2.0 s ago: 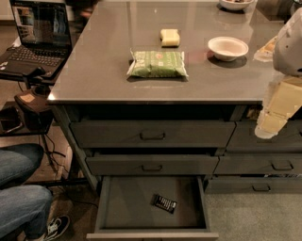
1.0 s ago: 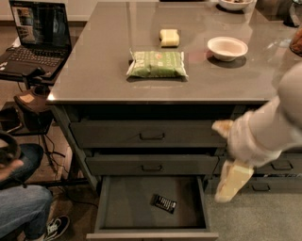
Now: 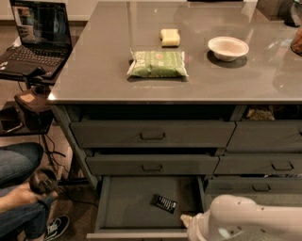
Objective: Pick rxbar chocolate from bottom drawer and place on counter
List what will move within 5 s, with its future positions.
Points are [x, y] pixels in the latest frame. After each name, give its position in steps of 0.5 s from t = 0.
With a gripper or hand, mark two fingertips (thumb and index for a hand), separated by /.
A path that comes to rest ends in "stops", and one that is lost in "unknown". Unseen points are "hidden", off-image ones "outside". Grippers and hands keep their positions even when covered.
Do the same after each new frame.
robot gripper: [181, 217]/[187, 239] [178, 225]/[180, 239] [177, 218]/[176, 239] [178, 203]/[170, 239] [178, 198]/[167, 239] [181, 186]/[162, 227] [182, 182]/[160, 220] [183, 178]/[161, 213] [184, 174]/[161, 207] [183, 173]/[161, 202] [183, 174]/[160, 203]
human hand: [42, 184]/[57, 194] outside [33, 171]/[49, 182] outside [11, 195]/[26, 208] [4, 187]/[16, 197] [1, 198]/[10, 206] [1, 202]/[8, 211] [0, 207]/[5, 217] [0, 195]/[5, 204] [4, 202]/[17, 210]

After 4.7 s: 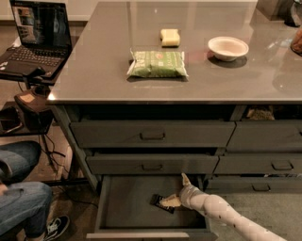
robot gripper: [183, 174]/[160, 202] [183, 174]/[160, 203] [183, 176]/[161, 204] [184, 180]/[161, 207] [184, 183]/[161, 209] [186, 184]/[163, 210] [185, 188]/[163, 214] [184, 191]/[162, 217] [183, 194]/[162, 220] [181, 195]/[161, 222] [176, 193]/[157, 223]
human hand: [0, 181]/[7, 188] [5, 213]/[21, 221] [6, 219]/[25, 229] [5, 212]/[22, 225] [4, 205]/[20, 220] [0, 193]/[5, 203] [0, 201]/[10, 211] outside outside outside [19, 139]/[18, 150]

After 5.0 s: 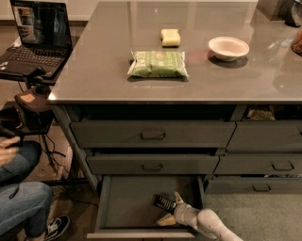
robot gripper: [176, 193]/[157, 223] [172, 190]/[151, 217] [172, 189]/[150, 217] [172, 189]/[150, 217] [175, 187]/[152, 215] [175, 187]/[151, 215] [175, 187]/[151, 215] [173, 185]/[151, 212] [173, 183]/[152, 212] [173, 183]/[152, 211] [171, 184]/[152, 211]
human hand: [19, 139]/[18, 150] outside outside [0, 186]/[9, 195] [2, 184]/[14, 195] outside [2, 181]/[16, 193] outside outside outside outside

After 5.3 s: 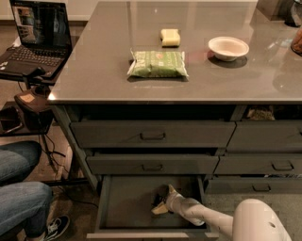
robot gripper: [169, 185]/[152, 211] [166, 188]/[152, 210] [164, 193]/[156, 204] [164, 195]/[161, 198] [162, 190]/[158, 193] [158, 188]/[155, 190] [159, 188]/[153, 196] [161, 185]/[150, 200] [169, 179]/[145, 211] [174, 171]/[151, 205] [178, 169]/[154, 204]

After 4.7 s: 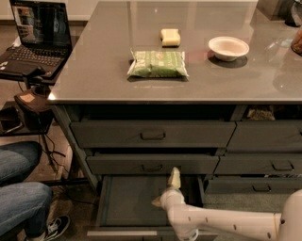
robot gripper: [175, 168]/[152, 203] [178, 170]/[155, 204] [180, 172]/[156, 204] [180, 173]/[157, 204] [180, 173]/[157, 204] [180, 174]/[157, 204] [179, 175]/[157, 205] [188, 181]/[162, 208] [196, 190]/[168, 213] [191, 189]/[164, 212] [187, 188]/[162, 211]
human hand: outside outside outside outside outside outside outside outside [0, 160]/[8, 169] [1, 153]/[18, 161] outside

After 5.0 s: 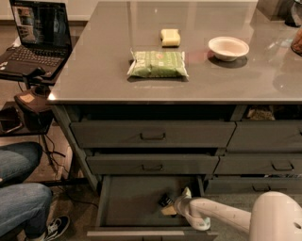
black rxbar chocolate bar: [169, 205] [169, 205] [169, 205] [169, 205] [169, 203] [171, 201] [170, 201] [171, 201] [174, 200] [185, 194] [192, 190]
robot gripper: [187, 188]/[162, 211] [187, 190]/[162, 212] [187, 193]/[162, 215] [184, 194]/[164, 213] [182, 194]/[165, 209] [178, 195]/[166, 207] [177, 198]/[168, 206] [178, 198]/[168, 207] [181, 197]/[170, 206] [192, 192]/[180, 201] [201, 187]/[185, 196]

